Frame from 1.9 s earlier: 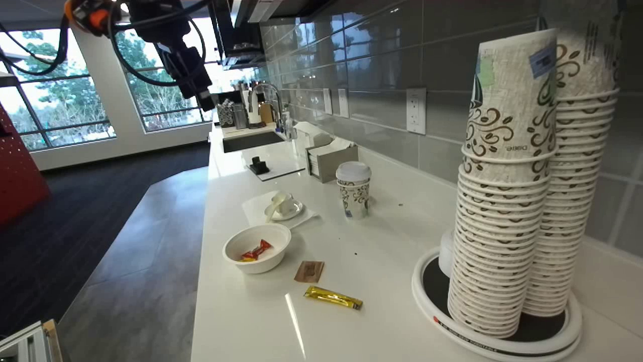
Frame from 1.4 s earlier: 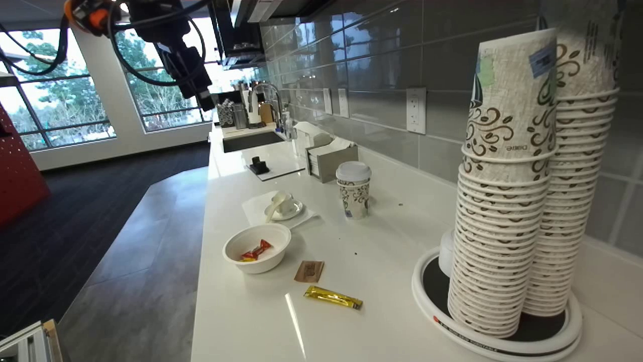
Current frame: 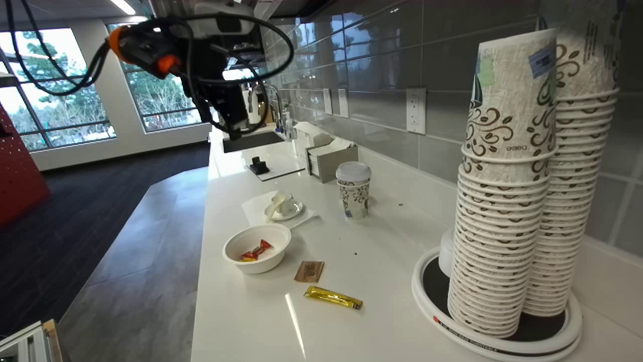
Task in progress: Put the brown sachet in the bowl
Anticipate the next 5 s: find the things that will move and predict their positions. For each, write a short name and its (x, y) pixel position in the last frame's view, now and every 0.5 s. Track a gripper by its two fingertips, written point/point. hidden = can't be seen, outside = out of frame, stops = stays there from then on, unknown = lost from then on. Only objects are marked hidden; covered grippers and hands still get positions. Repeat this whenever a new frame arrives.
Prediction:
gripper: (235, 138)/(209, 122) (279, 174)/(250, 154) (327, 210)/(297, 188) (341, 252)/(311, 228) (341, 254)/(310, 229) (335, 279)/(304, 253) (327, 290)/(297, 264) (325, 290)/(293, 266) (325, 292)/(291, 271) (324, 292)/(288, 276) (320, 286)/(288, 274)

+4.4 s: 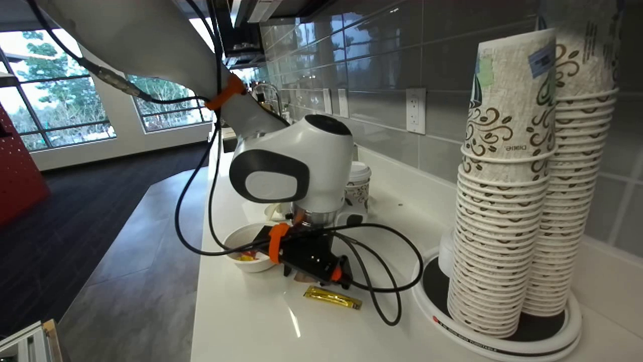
brown sachet: (309, 271) (309, 271) (308, 271) (306, 270) (307, 269) (309, 269) (311, 268) (314, 265) (311, 253) (274, 236) (235, 215)
gripper: (324, 293)/(289, 276) (320, 287)/(288, 274) (317, 282)/(291, 272) (317, 280)/(293, 272) (315, 278)/(296, 271) (314, 274)/(299, 269) (311, 273)/(303, 270) (309, 271)/(309, 271) (306, 257)/(305, 257) (267, 241)/(266, 241) (226, 219)/(225, 219)

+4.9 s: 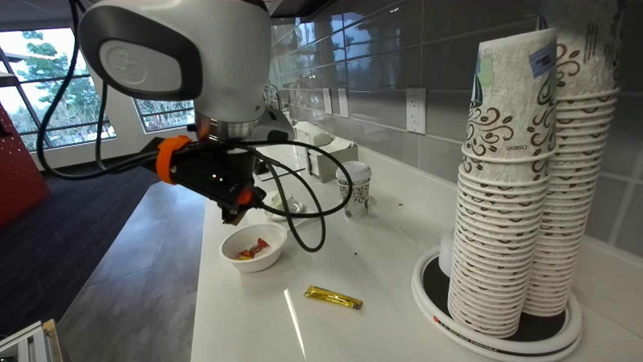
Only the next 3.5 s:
brown sachet: (236, 215) (229, 215) (221, 214) (228, 213) (236, 231) (244, 252) stops
gripper: (230, 221)/(229, 220) (222, 220)/(222, 219) (214, 220)/(213, 220) (218, 217)/(217, 217) (235, 228)/(234, 228) (247, 237)/(236, 233) (262, 222)/(235, 214) (239, 198)/(217, 189)

